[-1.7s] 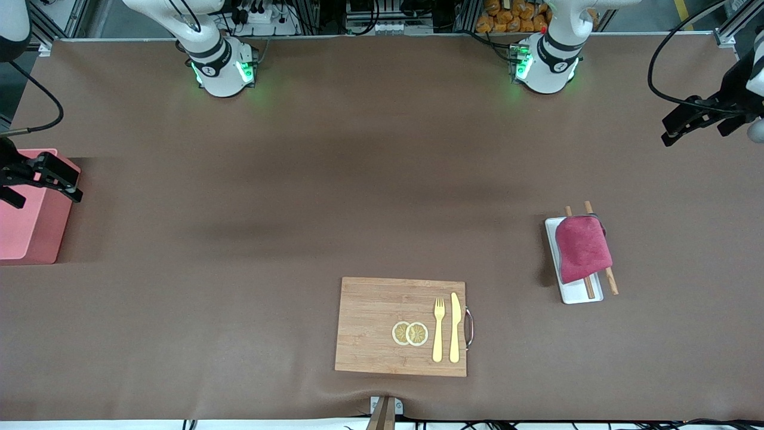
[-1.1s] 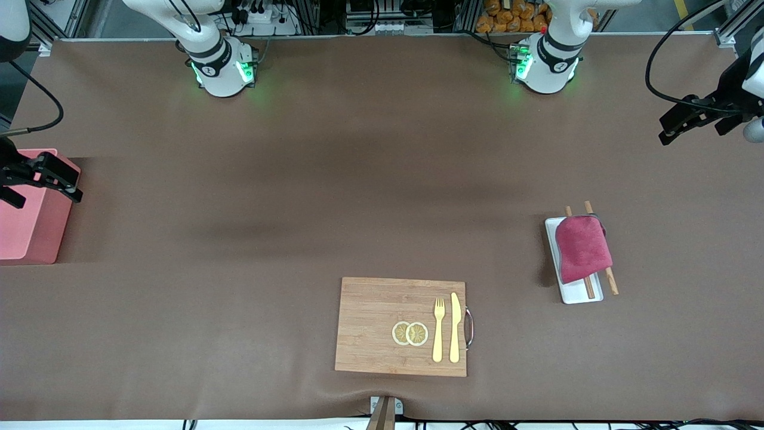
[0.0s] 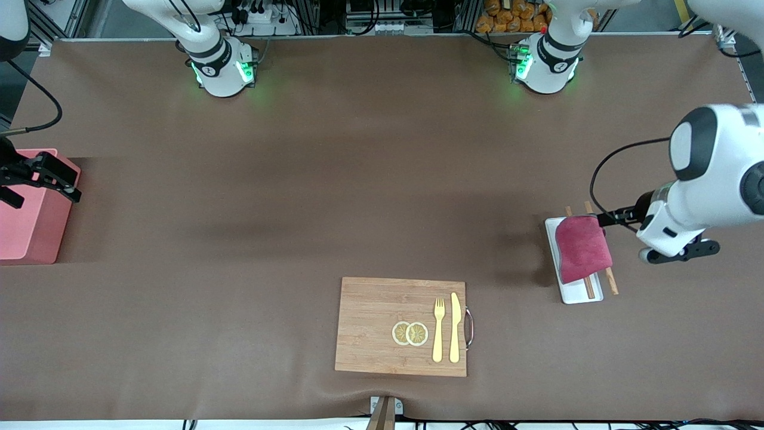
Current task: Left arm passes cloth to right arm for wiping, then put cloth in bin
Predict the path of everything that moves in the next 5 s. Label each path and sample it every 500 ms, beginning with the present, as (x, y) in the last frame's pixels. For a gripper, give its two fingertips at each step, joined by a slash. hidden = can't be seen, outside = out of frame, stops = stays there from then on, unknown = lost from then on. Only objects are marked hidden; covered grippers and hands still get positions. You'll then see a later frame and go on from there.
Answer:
pink cloth: (583, 247) (583, 247) (583, 247) (583, 247) (581, 247) (576, 244) (570, 242) (555, 237) (493, 221) (432, 205) (380, 202)
robot's left gripper: (603, 221)/(642, 214) (596, 242)/(626, 235) (593, 248)/(616, 243) (595, 248)/(613, 244) (597, 248)/(608, 246) (602, 249)/(605, 248) (600, 249)/(601, 249) (570, 238)/(571, 238) (514, 223)/(516, 223) (441, 202)/(442, 202) (389, 198)/(391, 197)
robot's right gripper: (23, 204)/(77, 199) (23, 204)/(77, 199) (22, 204)/(75, 199) (22, 197)/(74, 192) (28, 193)/(79, 188) (40, 187)/(88, 183) (69, 174)/(112, 177) (136, 148)/(169, 165) (228, 137)/(253, 166) (312, 157)/(327, 193) (341, 176)/(351, 214)

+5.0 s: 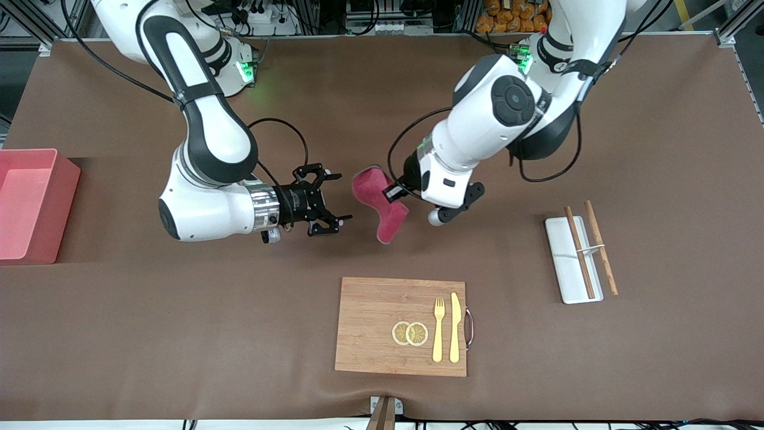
pink cloth: (380, 202) (373, 198) (365, 197) (339, 214) (282, 247) (210, 267) (133, 271) (170, 274) (234, 271) (290, 257) (222, 259)
robot's left gripper: (389, 198)/(390, 197) (362, 192)/(363, 191) (355, 191)/(356, 190) (353, 196)/(364, 187) (423, 186)/(451, 161) (503, 163)/(541, 143) (575, 147)/(618, 132) (596, 147)/(641, 134) (635, 148)/(682, 139) (645, 146)/(692, 138) (651, 145)/(699, 136)
robot's right gripper: (341, 176)/(351, 214) (363, 171)/(373, 203) (370, 186)/(372, 190) (339, 205)/(341, 208) (287, 249)/(290, 250) (200, 270)/(203, 271) (123, 278)/(126, 278) (105, 283)/(109, 283) (227, 275)/(230, 276) (309, 250)/(312, 252) (220, 268)/(223, 269)

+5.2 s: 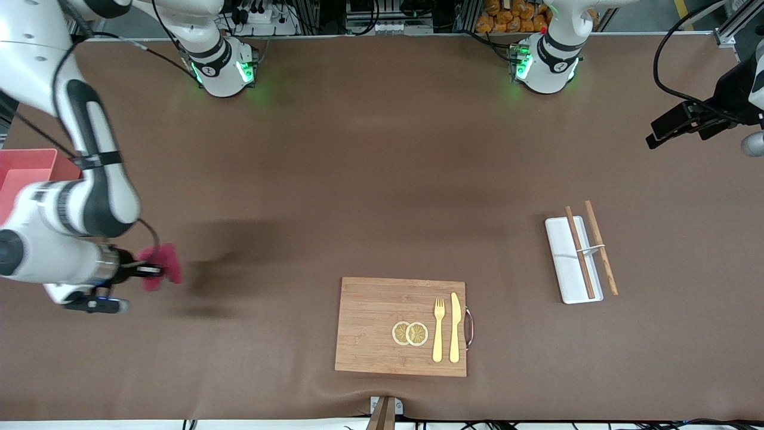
pink cloth: (160, 265) (36, 240) hidden (17, 223) stops
robot's right gripper: (158, 271)/(161, 272) (37, 252)/(41, 251) outside outside outside outside (37, 237)/(77, 236) (100, 226)/(139, 231) (101, 178)/(139, 187) (64, 177)/(107, 182) (44, 186)/(92, 188)

